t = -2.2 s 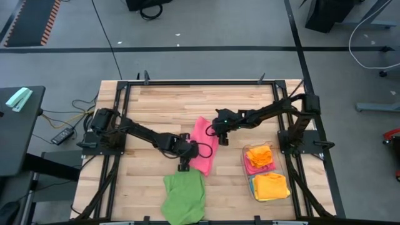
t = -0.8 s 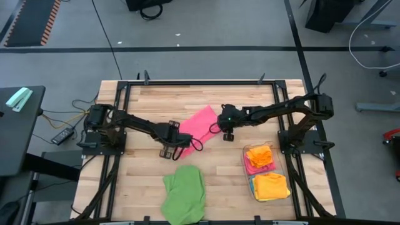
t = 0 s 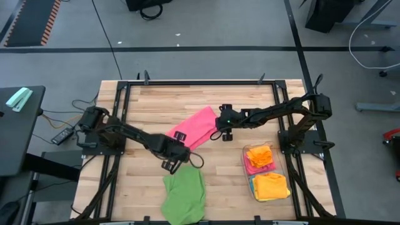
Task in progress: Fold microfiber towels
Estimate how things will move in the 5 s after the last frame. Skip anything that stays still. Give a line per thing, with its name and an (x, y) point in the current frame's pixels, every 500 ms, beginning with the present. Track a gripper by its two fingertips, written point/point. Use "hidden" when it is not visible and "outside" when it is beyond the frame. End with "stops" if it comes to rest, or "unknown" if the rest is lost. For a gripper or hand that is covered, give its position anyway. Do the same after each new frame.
robot's right gripper: (217, 126)/(217, 120) (216, 125)/(216, 119) (216, 129)/(215, 123) (212, 132)/(210, 125) (209, 130)/(208, 125) (209, 129)/(208, 125) (208, 128)/(208, 127) (208, 126)/(208, 124) (210, 126)/(210, 126) (211, 124)/(211, 124) (214, 129)/(214, 129)

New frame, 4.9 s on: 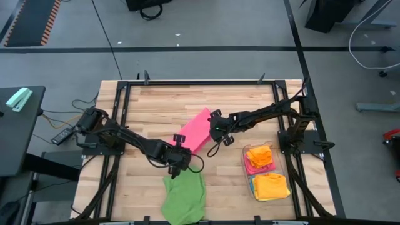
robot's left gripper: (186, 152)/(185, 153) (187, 157)/(187, 159) (184, 156)/(183, 161) (176, 146)/(175, 150) (179, 155)/(178, 157) (176, 147)/(176, 149) (173, 146)/(173, 148) (178, 147)/(178, 148) (183, 145)/(182, 150) (180, 144)/(179, 148) (180, 144)/(179, 147)
robot's right gripper: (214, 128)/(214, 128) (215, 133)/(214, 131) (217, 136)/(215, 131) (210, 133)/(209, 127) (208, 137)/(209, 132) (199, 142)/(200, 136) (201, 138)/(203, 133) (206, 128)/(204, 123) (202, 143)/(200, 137) (202, 154)/(201, 147) (203, 156)/(202, 148)

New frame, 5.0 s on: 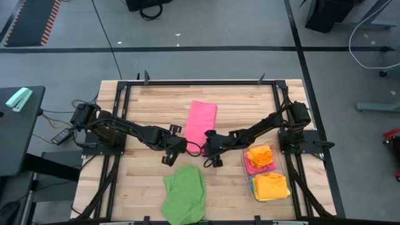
pink microfiber towel: (200, 128) (200, 130) (200, 138) (201, 137) (202, 131) (203, 127) (204, 124) (205, 121) (207, 119) (208, 117) (209, 116)
robot's left gripper: (180, 144)/(179, 147) (180, 144)/(180, 147) (180, 147)/(180, 149) (180, 144)/(180, 146) (180, 144)/(180, 145) (181, 141)/(181, 142) (182, 142)/(181, 143) (181, 142)/(181, 143) (182, 143)/(181, 143) (182, 144)/(181, 145) (191, 138)/(191, 139)
robot's right gripper: (203, 156)/(202, 148) (204, 153)/(204, 152) (204, 165)/(204, 164) (206, 149)/(206, 149) (205, 131)/(205, 131) (206, 124)/(206, 124) (208, 118)/(208, 118) (208, 115)/(208, 115) (210, 114)/(210, 114) (215, 113)/(216, 111) (219, 111)/(224, 105)

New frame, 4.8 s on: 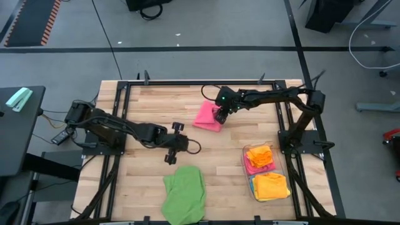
pink microfiber towel: (209, 116) (209, 116) (209, 116) (208, 116) (208, 117) (210, 117) (207, 126) (205, 133) (204, 133) (204, 133) (207, 138)
robot's left gripper: (184, 144)/(184, 145) (197, 129)/(197, 135) (203, 119)/(203, 127) (201, 102)/(203, 108) (198, 106)/(199, 110) (199, 118)/(199, 120) (200, 133)/(199, 135) (195, 141)/(195, 142) (196, 144)/(195, 145) (195, 144)/(195, 146) (195, 150)/(195, 151)
robot's right gripper: (217, 114)/(220, 109) (221, 118)/(225, 111) (219, 122)/(223, 115) (218, 123)/(221, 116) (212, 122)/(214, 115) (216, 122)/(219, 115) (216, 131)/(218, 126) (208, 145)/(209, 139) (213, 146)/(210, 138) (212, 145)/(208, 138) (210, 143)/(210, 143)

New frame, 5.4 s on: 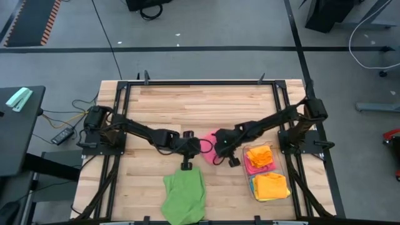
robot's left gripper: (197, 153)/(197, 154) (207, 152)/(207, 153) (208, 154)/(208, 155) (205, 153)/(205, 155) (201, 150)/(201, 150) (202, 150)/(202, 150) (202, 150)/(202, 150) (202, 150)/(202, 150) (199, 149)/(199, 150) (205, 146)/(205, 151) (201, 147)/(202, 152)
robot's right gripper: (218, 156)/(218, 155) (217, 158)/(216, 158) (213, 155)/(213, 154) (213, 153)/(213, 152) (214, 154)/(214, 154) (208, 147)/(208, 147) (205, 145)/(204, 144) (205, 141)/(204, 136) (206, 143)/(204, 138) (205, 144)/(204, 139) (207, 140)/(205, 135)

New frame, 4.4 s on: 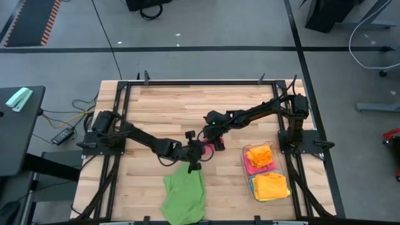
pink microfiber towel: (211, 146) (211, 147) (211, 148) (211, 148) (211, 148) (211, 148) (211, 148) (212, 148) (216, 143) (229, 141) (247, 151)
robot's right gripper: (205, 144)/(204, 138) (206, 141)/(205, 136) (207, 151)/(205, 145) (219, 146)/(218, 142) (223, 144)/(222, 140) (210, 144)/(208, 136) (208, 150)/(207, 140) (209, 150)/(209, 149) (215, 142)/(214, 141) (225, 136)/(225, 135) (250, 151)/(250, 151)

